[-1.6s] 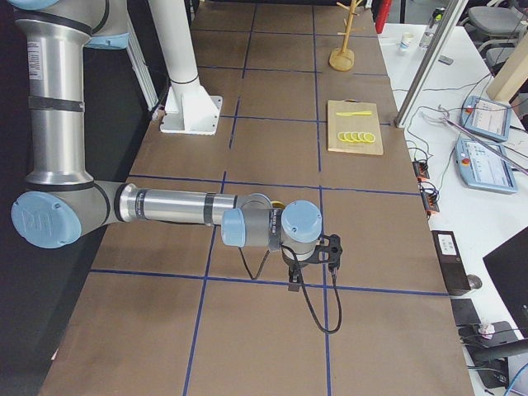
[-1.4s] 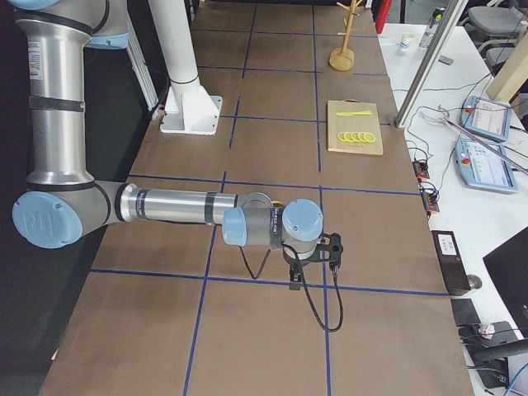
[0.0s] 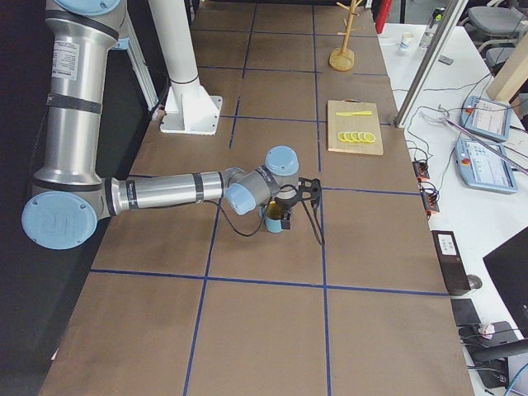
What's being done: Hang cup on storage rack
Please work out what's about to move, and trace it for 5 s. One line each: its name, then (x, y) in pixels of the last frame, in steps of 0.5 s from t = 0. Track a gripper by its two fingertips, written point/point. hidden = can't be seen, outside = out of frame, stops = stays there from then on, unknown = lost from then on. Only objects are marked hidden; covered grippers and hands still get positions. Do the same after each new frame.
blue cup with yellow inside: (275, 217) (275, 217) (275, 217) (280, 206) (287, 192) (289, 164) (288, 132) (288, 104) (289, 106) stops
robot's right gripper: (290, 203)/(288, 226) (280, 208)/(278, 231) (277, 213)/(275, 233) (276, 220)/(276, 222) (282, 203)/(282, 204) (298, 155)/(298, 156) (288, 115)/(288, 116) (284, 104)/(284, 105) stops

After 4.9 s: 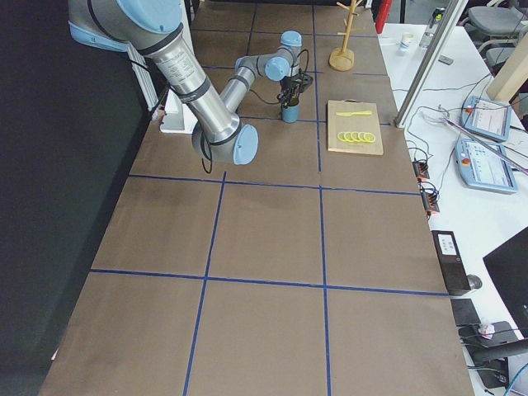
blue cup with yellow inside: (290, 110) (290, 110) (290, 110) (290, 110) (290, 110) hidden hidden hidden (290, 110) (291, 109) (297, 101)
robot's left gripper: outside outside outside outside (298, 12)/(295, 19) (302, 42)/(294, 49) (296, 72)/(284, 76) (287, 91)/(274, 94) (289, 99)/(276, 104) (290, 103)/(280, 106) (287, 103)/(284, 104)
robot's right gripper: (288, 106)/(285, 108) (291, 99)/(282, 108) (297, 92)/(287, 104) (305, 99)/(296, 113) (313, 110)/(304, 126) (318, 127)/(315, 145) (324, 159)/(326, 179) (324, 202)/(331, 226) (320, 223)/(328, 249) stops

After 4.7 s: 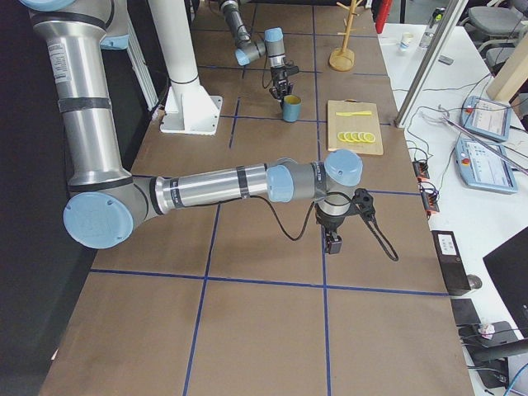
blue cup with yellow inside: (291, 109) (301, 96) (321, 75) (331, 63) (341, 53) (354, 43) (357, 36) (357, 29) (357, 22) (361, 19) (365, 17)
robot's left gripper: (288, 104)/(283, 106) (292, 96)/(289, 97) (313, 75)/(312, 75) (321, 65)/(321, 64) (329, 61)/(330, 59) (346, 48)/(348, 45) (357, 29)/(360, 25) (351, 22)/(354, 17) (352, 21)/(354, 16) (357, 19)/(358, 14) (361, 16)/(363, 12)
robot's right gripper: (320, 224)/(328, 250) (319, 225)/(327, 251) (317, 229)/(324, 256) (309, 239)/(314, 268) (303, 238)/(302, 269) (308, 229)/(305, 259) (310, 226)/(308, 256) (310, 225)/(309, 255) stops

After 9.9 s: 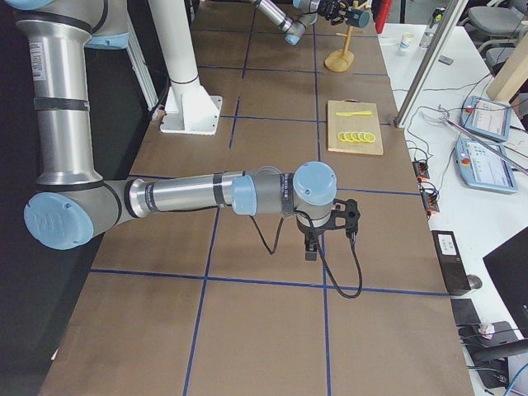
robot's left gripper: (355, 16)/(356, 12) (355, 15)/(358, 9) (355, 16)/(358, 8) (352, 18)/outside (352, 14)/outside (349, 8)/outside outside outside outside outside outside

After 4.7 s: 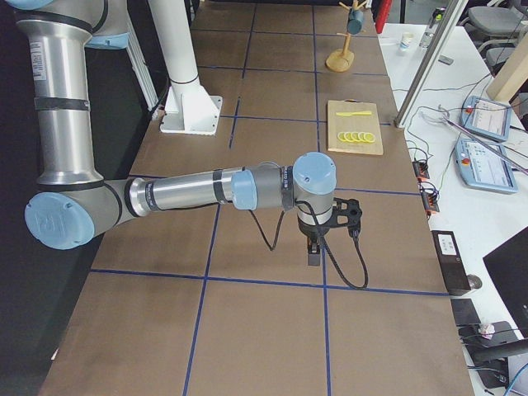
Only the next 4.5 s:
robot's right gripper: (314, 231)/(314, 261) (315, 231)/(315, 260) (314, 232)/(314, 261) (311, 235)/(310, 265) (298, 246)/(298, 276) (286, 255)/(286, 286) stops

